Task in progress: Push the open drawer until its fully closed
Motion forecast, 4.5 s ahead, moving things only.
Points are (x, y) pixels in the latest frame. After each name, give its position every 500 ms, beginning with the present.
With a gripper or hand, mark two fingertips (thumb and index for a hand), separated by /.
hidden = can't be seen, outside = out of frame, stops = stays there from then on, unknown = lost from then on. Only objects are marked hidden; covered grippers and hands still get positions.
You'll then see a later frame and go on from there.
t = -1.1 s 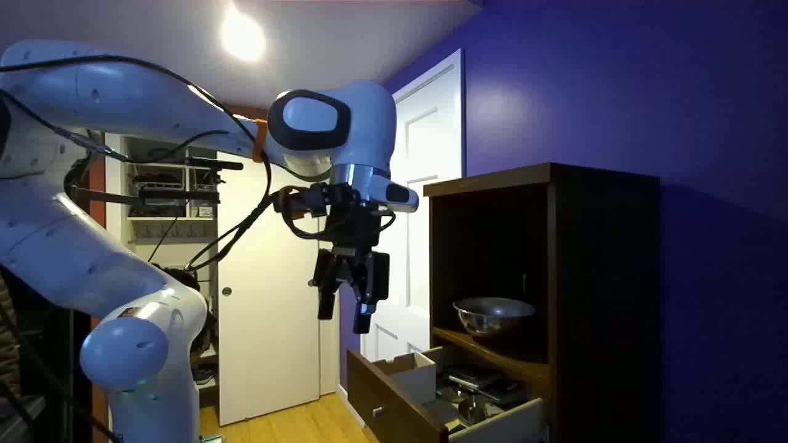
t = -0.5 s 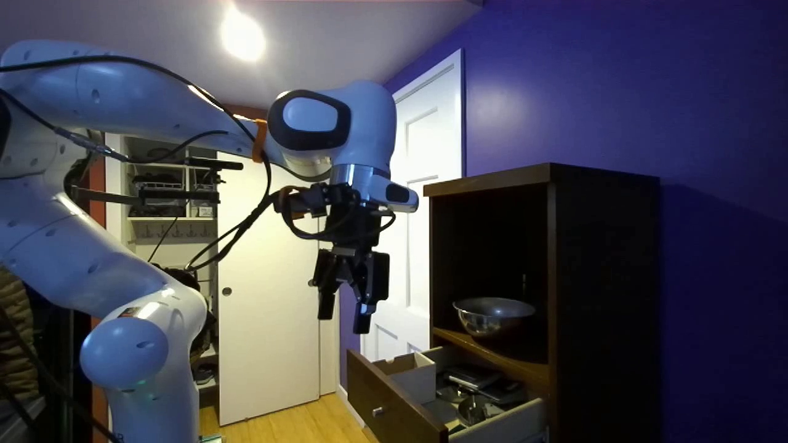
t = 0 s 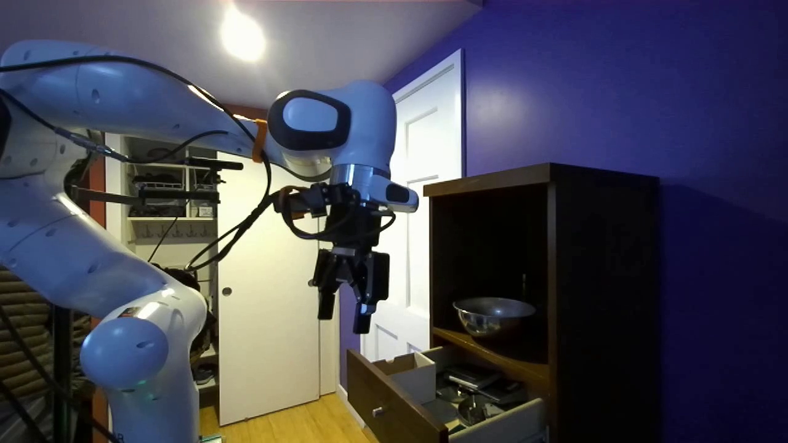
dark wooden drawer: (441, 401) (441, 401) (441, 401) (441, 401) (441, 401) (441, 401) (442, 401) (452, 400) (470, 397) (484, 395)
human hand: outside outside outside outside outside outside outside outside (38, 386)/(28, 397) (18, 384)/(11, 398)
gripper: (361, 333)/(328, 320) (318, 345)/(296, 326) (290, 352)/(287, 331) (324, 359)/(316, 337) (349, 351)/(334, 332) (355, 369)/(341, 348) (363, 395)/(351, 371) (386, 392)/(372, 369) (412, 374)/(393, 358) (423, 381)/(405, 365)

